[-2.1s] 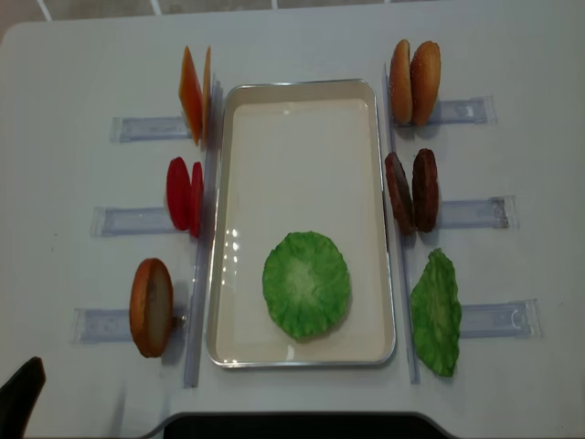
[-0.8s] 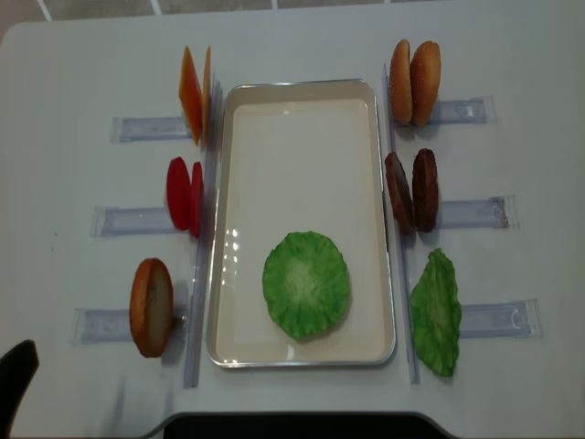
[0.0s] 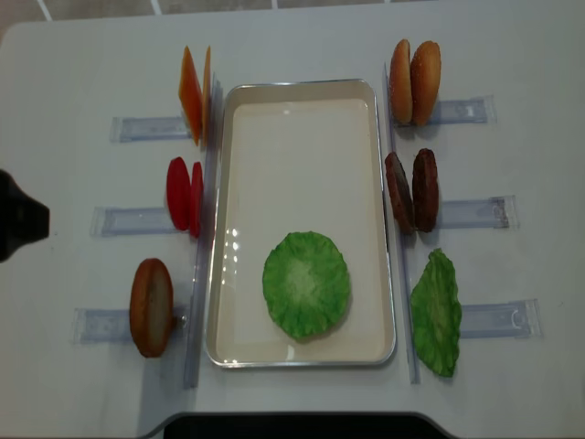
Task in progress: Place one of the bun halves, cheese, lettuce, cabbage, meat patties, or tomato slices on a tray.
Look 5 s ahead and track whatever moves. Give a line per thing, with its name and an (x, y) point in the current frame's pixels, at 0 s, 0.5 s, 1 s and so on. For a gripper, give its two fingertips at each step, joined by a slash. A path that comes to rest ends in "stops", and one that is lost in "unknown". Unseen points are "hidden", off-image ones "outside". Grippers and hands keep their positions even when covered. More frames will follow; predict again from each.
black robot gripper: (0, 232)/(48, 229) (15, 144)/(75, 141) (36, 152)/(90, 155) (41, 154)/(95, 153) (105, 170)/(160, 171) (149, 178)/(202, 178) (171, 171)/(222, 171) (182, 169)/(230, 171) (183, 172)/(231, 175) (184, 174)/(232, 177) (175, 200)/(223, 206)

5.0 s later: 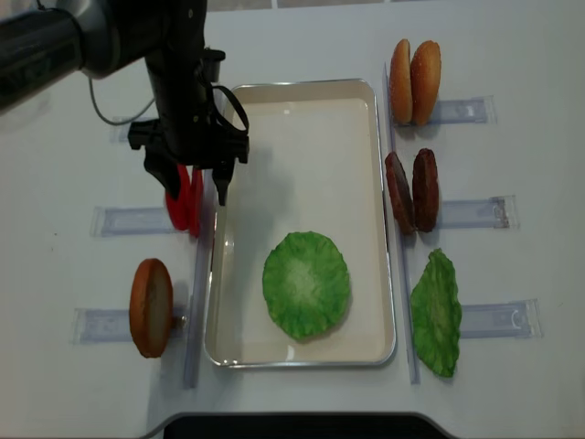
red tomato slice: (196, 199) (196, 199) (196, 199) (196, 200) (199, 199) (207, 187) (215, 176) (227, 173) (249, 199) (271, 225) (290, 252)
black robot gripper: (175, 200)/(223, 206) (175, 199)/(220, 205) (182, 202)/(217, 207) (189, 205)/(208, 208) (195, 205)/(204, 207) (201, 195)/(210, 196) (207, 185)/(216, 185) (216, 183)/(225, 181) (235, 212)/(244, 208) (254, 240)/(263, 236) (271, 269)/(279, 264)

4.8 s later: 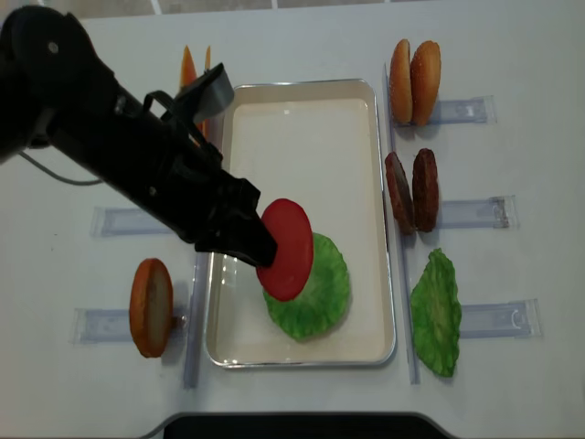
red tomato slice: (284, 250) (298, 256) (312, 263) (316, 268) (317, 272) (317, 269) (315, 272) (312, 278) (311, 280) stops
black robot gripper: (265, 266)/(273, 262) (280, 272)/(287, 268) (294, 279)/(302, 274) (299, 282)/(306, 278) (300, 285)/(307, 281) (301, 282)/(308, 278) (295, 288)/(311, 280) (288, 295)/(314, 285) (243, 275)/(277, 271) (188, 248)/(230, 252) (130, 224)/(177, 230)

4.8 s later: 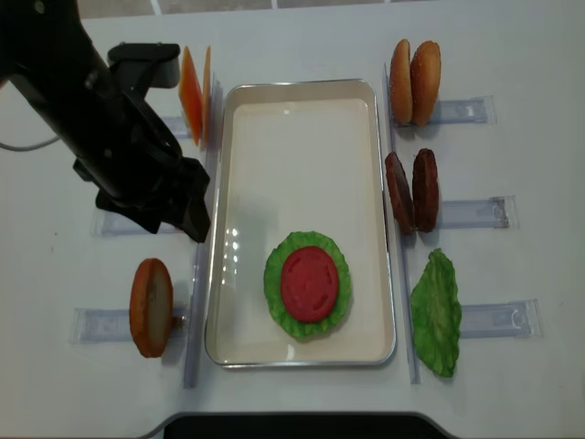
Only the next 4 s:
black robot gripper: (155, 232)/(202, 241) (92, 212)/(140, 214) (44, 196)/(92, 193) outside outside outside (0, 362)/(40, 355) (0, 361)/(36, 354) (0, 360)/(32, 352)

